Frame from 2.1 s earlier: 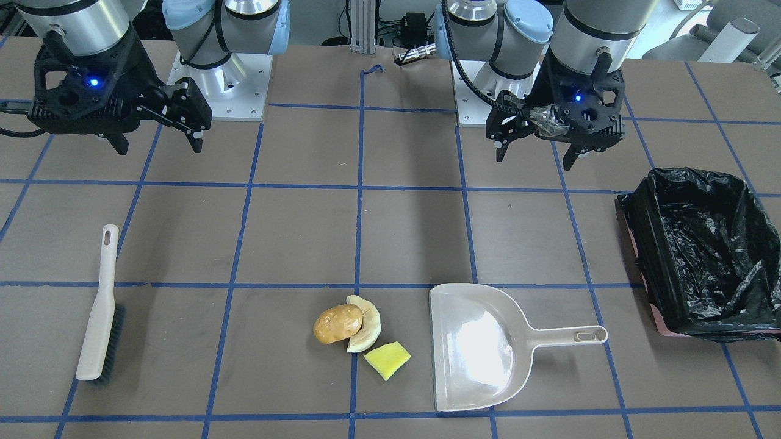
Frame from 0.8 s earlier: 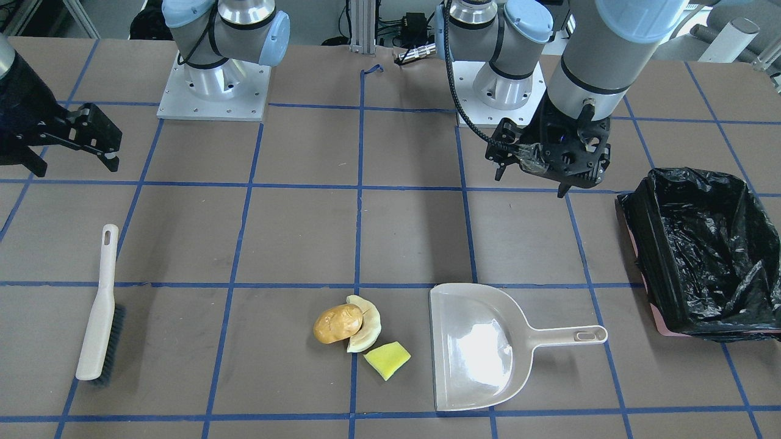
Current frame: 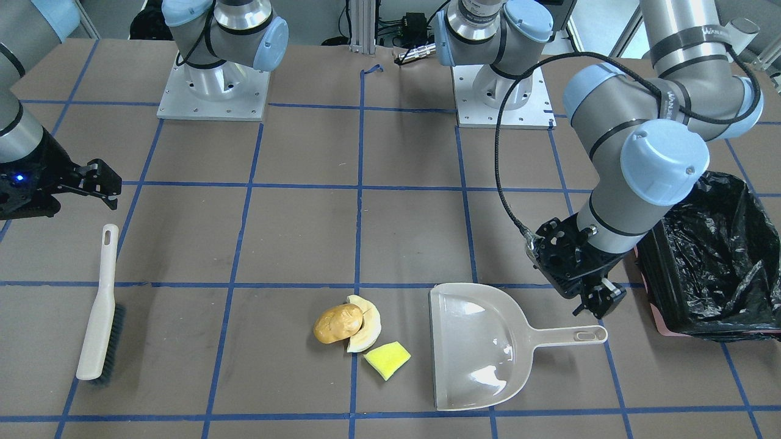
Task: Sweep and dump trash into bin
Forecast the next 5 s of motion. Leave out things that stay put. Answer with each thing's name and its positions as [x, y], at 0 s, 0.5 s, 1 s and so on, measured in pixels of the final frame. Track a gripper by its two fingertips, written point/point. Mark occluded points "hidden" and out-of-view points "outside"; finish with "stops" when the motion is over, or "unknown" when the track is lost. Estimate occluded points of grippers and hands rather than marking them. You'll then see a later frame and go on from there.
robot's left gripper: [572, 308]/[535, 266] [567, 356]/[545, 309] [566, 367]/[550, 320] [566, 367]/[551, 320] [563, 362]/[552, 326] [560, 354]/[555, 337] stops
robot's right gripper: [114, 207]/[55, 213] [116, 226]/[60, 236] [115, 245]/[62, 254] [121, 249]/[71, 256] [127, 253]/[81, 259] [128, 253]/[87, 259] [129, 255]/[92, 260] [125, 258]/[95, 262] [125, 258]/[95, 261] [120, 257]/[106, 259] [124, 261]/[110, 262]

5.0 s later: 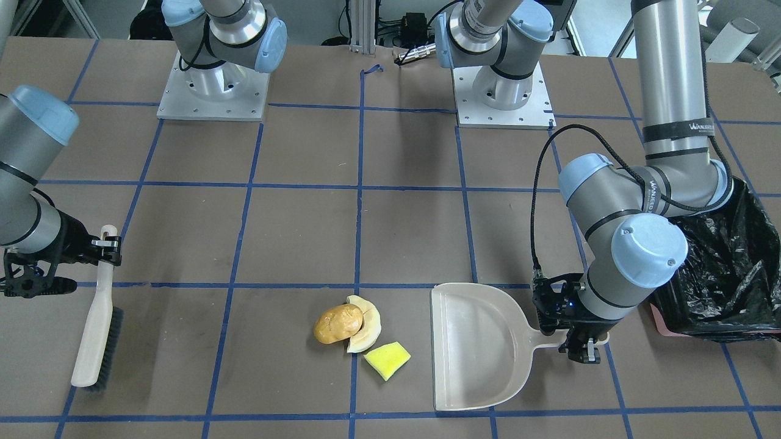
white hand brush: [96, 318] [164, 309] [232, 301] [276, 296] [298, 295] [321, 294] [349, 305] [380, 313] [413, 314] [439, 310] [456, 300]
brown potato: [338, 323] [338, 323] [338, 323] [340, 324] [343, 325] [347, 326] [375, 333] [404, 339] [438, 341] [463, 343] [475, 345]
pale curved food piece: [366, 323] [366, 323] [366, 323] [367, 323] [369, 323] [372, 323] [395, 324] [422, 325] [454, 327] [477, 328] [489, 328]
yellow sponge piece: [387, 360] [387, 360] [387, 360] [387, 360] [387, 360] [387, 360] [406, 366] [422, 373] [436, 382] [447, 386] [453, 384]
robot's right gripper: [122, 261]/[108, 262] [192, 262]/[179, 260] [268, 248]/[255, 246] [307, 235]/[295, 233] [326, 229]/[314, 228] [341, 237]/[329, 235] [369, 252]/[356, 250] [400, 257]/[388, 255] [434, 262]/[421, 259] [458, 256]/[446, 254] [482, 245]/[470, 243]

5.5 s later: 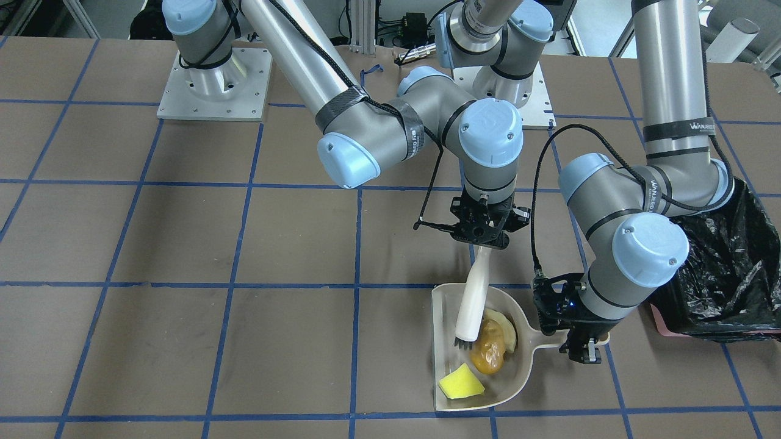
white hand brush: [473, 289] [418, 309] [313, 331] [222, 336] [138, 336] [99, 335] [92, 332] stops
beige dustpan: [492, 345] [492, 345] [478, 343] [528, 310] [595, 270] [659, 236] [719, 208] [774, 182] [776, 171] [758, 182] [713, 222]
brown potato: [488, 346] [485, 345] [475, 344] [531, 317] [606, 283] hidden hidden hidden hidden [677, 267] hidden
pale curved food piece: [502, 328] [491, 325] [474, 321] [521, 288] [585, 247] [649, 212] [712, 184] [764, 161] [708, 204] [677, 229] [677, 233]
yellow sponge piece: [460, 383] [459, 383] [449, 379] [509, 352] [589, 319] [658, 287] [720, 257] [772, 230] [733, 241] [711, 246] [711, 246]
robot's left gripper: [560, 352]/[556, 335] [559, 352]/[555, 335] [545, 353]/[541, 336] [566, 327]/[559, 309] [648, 285]/[640, 266] [757, 241]/[747, 224] outside outside outside outside outside
robot's right gripper: [494, 231]/[481, 229] [454, 244]/[441, 240] [356, 264]/[343, 259] [242, 270]/[227, 267] [159, 274]/[144, 273] [120, 271]/[106, 270] [117, 268]/[103, 267] [115, 273]/[101, 272] stops

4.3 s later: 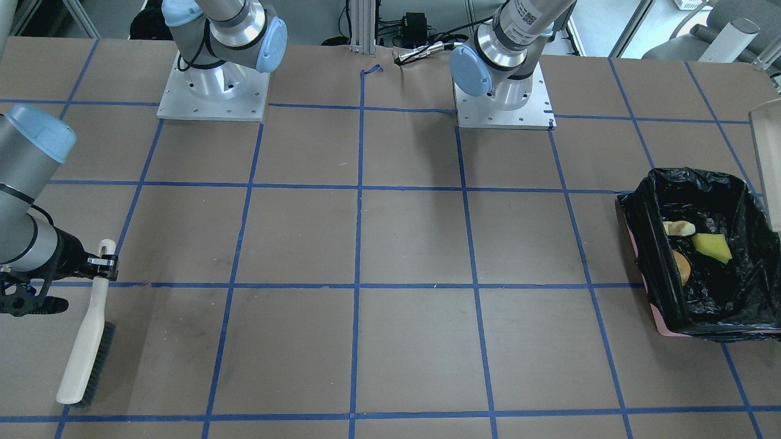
beige dustpan: [777, 165] [733, 204] [688, 244] [644, 284] [581, 317] [517, 350] [501, 357] stops
robot's left gripper: outside outside outside [742, 292]/[736, 273] [633, 346]/[629, 327] [580, 368]/[575, 350] [565, 361]/[561, 343] [562, 360]/[559, 343] [568, 372]/[560, 338] [570, 363]/[554, 313] [580, 293]/[553, 244]
robot's right gripper: [116, 276]/[102, 275] [117, 276]/[102, 275] [120, 275]/[76, 273] [82, 233]/[24, 226] [103, 198]/[39, 192] [172, 191]/[107, 193] [190, 184]/[127, 190] [197, 181]/[134, 187] [209, 173]/[147, 181] stops

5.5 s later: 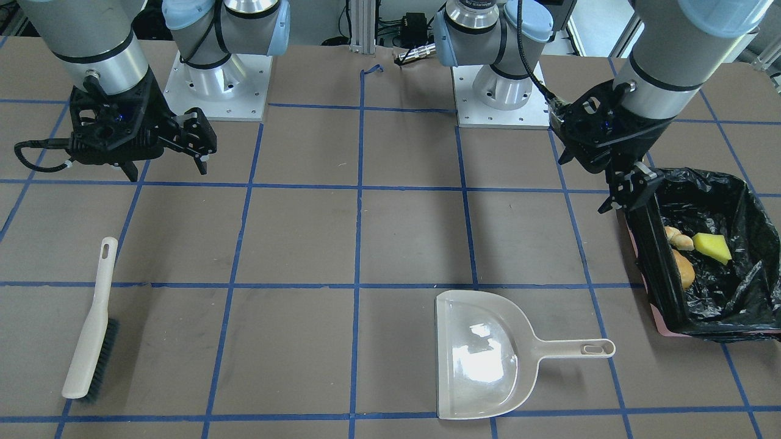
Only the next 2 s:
robot's left gripper: [600, 210]/[564, 166] [601, 178]/[548, 147] [601, 159]/[542, 146] [563, 146]/[509, 143] [566, 147]/[510, 143]

